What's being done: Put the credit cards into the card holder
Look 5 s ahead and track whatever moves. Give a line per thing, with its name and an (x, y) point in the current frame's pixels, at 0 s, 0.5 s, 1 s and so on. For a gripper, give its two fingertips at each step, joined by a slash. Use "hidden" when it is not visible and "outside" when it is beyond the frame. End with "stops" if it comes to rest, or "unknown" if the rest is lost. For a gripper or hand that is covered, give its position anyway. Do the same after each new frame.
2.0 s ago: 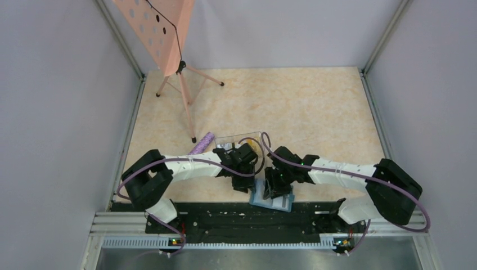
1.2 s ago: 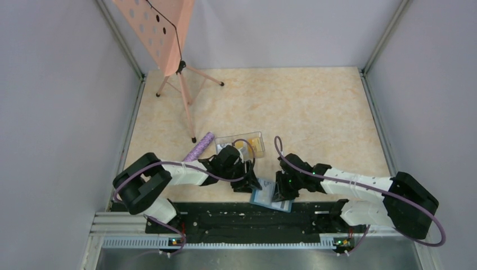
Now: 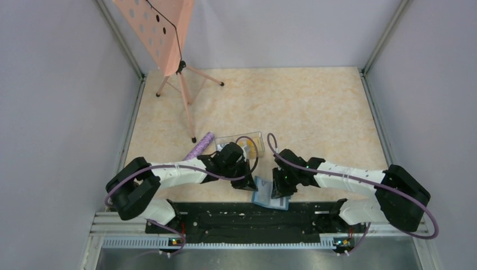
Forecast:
blue card holder: (271, 194) (256, 188) (253, 189) (255, 190) stops
robot's left gripper: (257, 189)/(257, 189) (243, 185)/(243, 185) (240, 185)/(240, 185) (251, 187)/(259, 187) (261, 193)/(270, 191) (256, 182)/(263, 180) (221, 177)/(234, 173) (229, 192)/(241, 190) (257, 194)/(258, 194) (258, 194)/(262, 194) (263, 192)/(268, 192)
robot's right gripper: (272, 197)/(275, 197) (276, 195)/(280, 194) (272, 196)/(276, 196) (269, 191)/(274, 191) (270, 189)/(275, 190) (267, 183)/(273, 184) (258, 176)/(263, 177) (252, 178)/(256, 179) (258, 173)/(260, 173) (259, 183)/(261, 183) (258, 183)/(260, 183)

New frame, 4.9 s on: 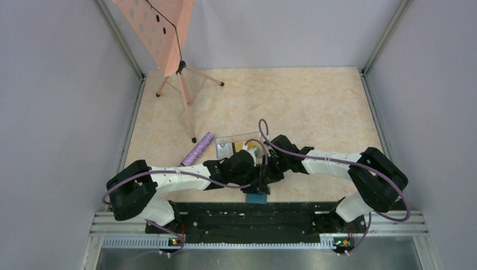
robot's left gripper: (263, 193)/(269, 192) (265, 190)/(265, 190) (263, 188)/(267, 188) (265, 188)/(265, 188) (260, 186)/(260, 186) (258, 189)/(258, 189) stops

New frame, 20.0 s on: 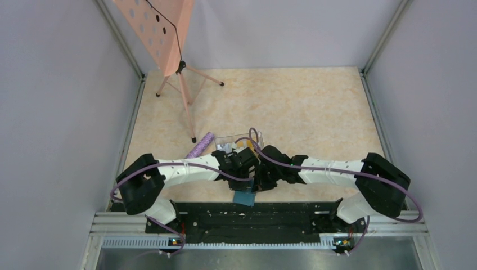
robot's left gripper: (246, 190)/(246, 190) (245, 191)/(245, 191) (244, 191)/(246, 191) (236, 177)/(252, 175) (226, 169)/(234, 162) (216, 154)/(228, 144) (170, 139)/(184, 128) (162, 150)/(179, 143) (167, 131)/(186, 129) stops
robot's right gripper: (252, 191)/(252, 191) (248, 192)/(248, 192) (248, 192)/(248, 192) (251, 180)/(267, 181) (266, 172)/(281, 176) (290, 152)/(304, 162) (316, 143)/(333, 154) (332, 144)/(352, 153) (327, 132)/(347, 137) (318, 130)/(339, 131) (318, 130)/(340, 131)

